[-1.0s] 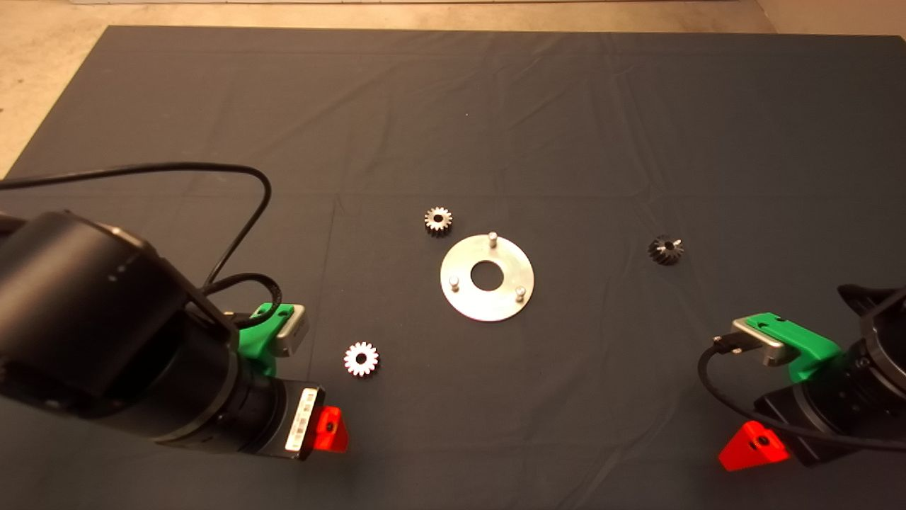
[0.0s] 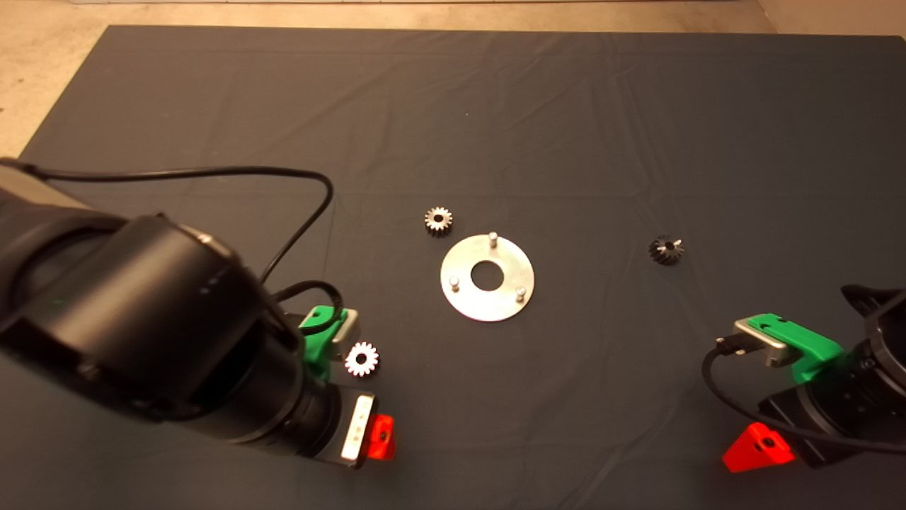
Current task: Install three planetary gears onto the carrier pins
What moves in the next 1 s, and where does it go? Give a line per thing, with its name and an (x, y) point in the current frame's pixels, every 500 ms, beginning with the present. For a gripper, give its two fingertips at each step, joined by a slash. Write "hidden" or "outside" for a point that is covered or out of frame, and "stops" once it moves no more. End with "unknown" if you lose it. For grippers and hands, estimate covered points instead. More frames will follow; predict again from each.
robot's left gripper: (287, 439)/(380, 452) (322, 406)/(411, 414) (361, 375)/(439, 378)
robot's right gripper: (736, 464)/(810, 439) (780, 469)/(852, 444) (785, 470)/(856, 445)

